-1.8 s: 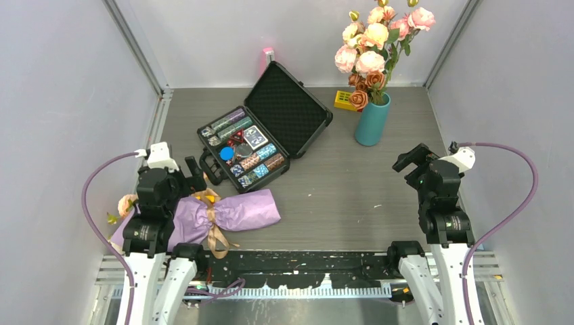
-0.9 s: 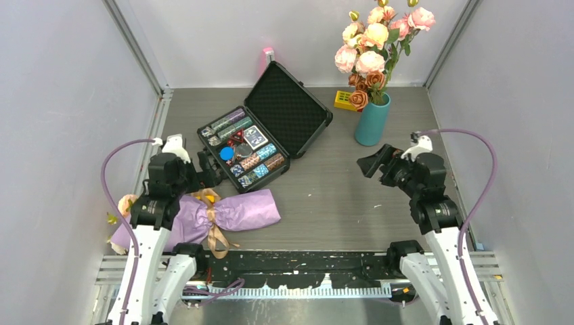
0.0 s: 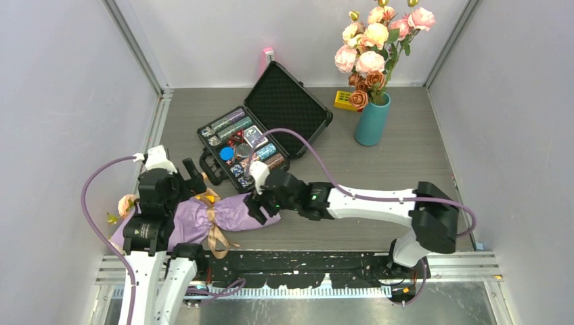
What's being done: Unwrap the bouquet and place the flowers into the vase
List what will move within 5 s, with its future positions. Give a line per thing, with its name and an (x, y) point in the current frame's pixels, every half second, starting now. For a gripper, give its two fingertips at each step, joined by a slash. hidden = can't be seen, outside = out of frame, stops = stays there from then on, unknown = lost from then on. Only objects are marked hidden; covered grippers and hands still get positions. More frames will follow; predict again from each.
bouquet wrapped in purple paper: (190, 218) (190, 218) (190, 218) (189, 224) (188, 227) (187, 228) (186, 229) (186, 228) (187, 224) (205, 204) (203, 165)
tan ribbon: (214, 226) (214, 226) (214, 226) (216, 236) (217, 240) (217, 242) (216, 245) (217, 244) (220, 241) (223, 229) (227, 202)
robot's left gripper: (172, 184)/(201, 175) (174, 186)/(202, 176) (173, 186)/(202, 176) (173, 186)/(202, 176) (173, 186)/(202, 177) (174, 186)/(202, 177) (175, 186)/(203, 177) (176, 186)/(204, 177) (178, 186)/(206, 177) (191, 178)/(217, 173) (221, 173)/(238, 179)
robot's right gripper: (250, 212)/(262, 195) (220, 214)/(230, 195) (216, 218)/(225, 199) (223, 236)/(234, 218) (222, 229)/(233, 208) (216, 240)/(227, 218) (216, 246)/(227, 221) (219, 239)/(231, 217) (224, 233)/(228, 226) (233, 225)/(234, 224) (234, 200)/(236, 198)

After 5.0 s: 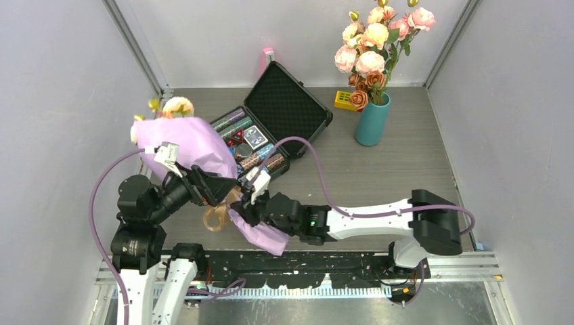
bouquet wrapped in purple paper: (202, 168) (213, 139) (230, 119) (225, 121) (220, 124) (210, 132) (205, 132) (203, 132) (206, 127) (227, 134) (256, 146)
tan ribbon: (225, 205) (240, 180) (240, 167) (241, 172) (242, 177) (241, 182) (235, 182) (233, 181) (230, 175) (235, 176) (245, 181)
robot's left gripper: (217, 173)/(236, 177) (232, 178)/(242, 189) (231, 176)/(242, 187) (223, 180)/(241, 187) (228, 171)/(242, 179) (233, 168)/(241, 175) (233, 166)/(238, 168) (235, 166)/(236, 166) (237, 164)/(237, 164) (227, 147)/(229, 148) (244, 166)/(246, 167)
robot's right gripper: (233, 204)/(235, 202) (239, 183)/(241, 181) (250, 169)/(253, 168) (254, 169)/(257, 167) (249, 175)/(251, 173) (240, 184)/(242, 182) (231, 183)/(233, 181) (230, 182)/(232, 180) (231, 194)/(251, 176) (265, 190)/(286, 175) (325, 159)/(347, 161)

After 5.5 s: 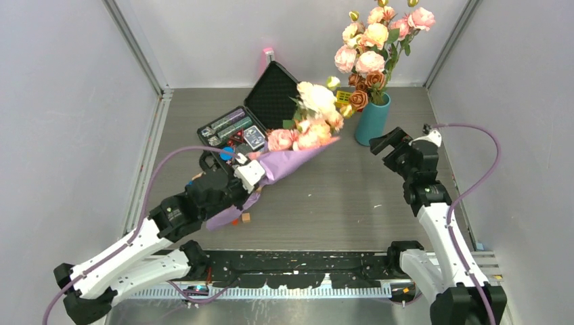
bouquet wrapped in purple paper: (283, 156) (302, 177) (326, 186) (343, 188) (350, 190) (352, 193) (350, 197) (347, 198) (346, 198) (347, 197) (348, 193)
tan ribbon: (254, 186) (258, 188) (284, 190) (309, 196) (317, 197) (320, 199) (323, 206) stops
robot's left gripper: (256, 181)/(258, 184) (266, 187)/(268, 190) (291, 192)/(292, 194) (317, 205)/(319, 207) (329, 201)/(331, 203) (328, 192)/(342, 209) (317, 201)/(336, 224) (279, 204)/(303, 216) (260, 210)/(284, 212) (268, 210)/(280, 211) (277, 209)/(278, 209)
robot's right gripper: (371, 141)/(389, 155) (385, 139)/(402, 156) (407, 135)/(427, 154) (409, 138)/(431, 157) (408, 138)/(430, 157) (401, 140)/(423, 158) (393, 155)/(415, 171) (366, 181)/(382, 195) (352, 179)/(365, 190) (348, 180)/(361, 188) (351, 179)/(351, 179)

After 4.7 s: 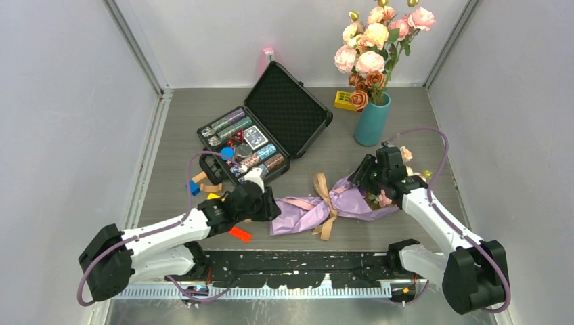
bouquet wrapped in purple paper: (347, 197) (346, 191) (339, 187) stops
robot's left gripper: (271, 210)/(279, 210) (277, 208)/(278, 208) (267, 209)/(271, 209) (255, 198)/(278, 200) (276, 173)/(297, 178) (272, 169)/(292, 174) stops
robot's right gripper: (350, 179)/(360, 184) (347, 175)/(347, 175) (335, 168)/(335, 168) (341, 164)/(358, 170) (343, 176)/(354, 180) (324, 203)/(331, 205) (314, 208)/(320, 210) (318, 208)/(324, 210) (316, 210)/(323, 212) (318, 209)/(326, 212) (322, 208)/(328, 211)

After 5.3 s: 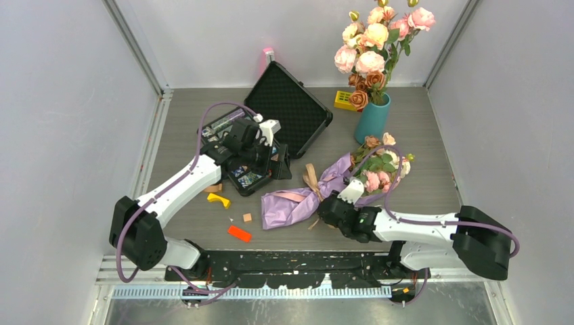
robot's left gripper: (271, 170)/(291, 176) (270, 171)/(291, 176) (280, 172)/(299, 172) (290, 180)/(302, 177) (298, 182)/(309, 179) (305, 180)/(314, 176) (310, 182)/(313, 180) (312, 180)/(312, 180) (309, 180)/(310, 180) (308, 179)/(309, 179) (304, 178)/(305, 178)
robot's right gripper: (321, 208)/(327, 210) (316, 208)/(319, 209) (320, 208)/(320, 208) (324, 210)/(324, 210) (325, 210)/(325, 210) (325, 210)/(325, 210) (325, 210)/(325, 210) (328, 208)/(328, 208) (330, 207)/(330, 207) (332, 207)/(332, 207) (335, 207)/(335, 207)

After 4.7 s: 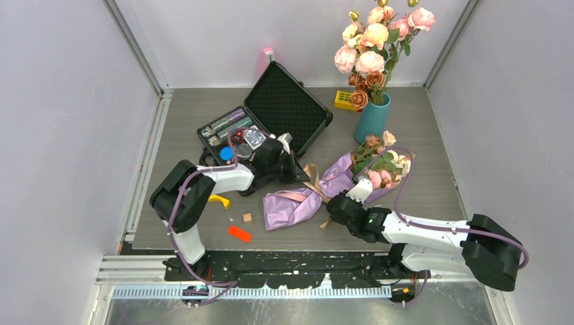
robot's left gripper: (307, 178)/(308, 177) (303, 176)/(304, 176) (300, 179)/(300, 179) (301, 176)/(302, 176) (299, 175)/(300, 175) (293, 174)/(293, 173) (288, 172)/(289, 172) (284, 170)/(285, 170) (277, 169)/(277, 169) (268, 165)/(269, 165) (255, 163)/(255, 162)
robot's right gripper: (333, 207)/(333, 207) (335, 206)/(335, 206) (337, 206)/(337, 206) (340, 208)/(340, 209) (340, 208)/(340, 208) (344, 208)/(344, 208) (347, 205)/(347, 205) (351, 205)/(351, 205) (356, 205)/(356, 205) (361, 204)/(361, 204) (366, 201)/(366, 201)

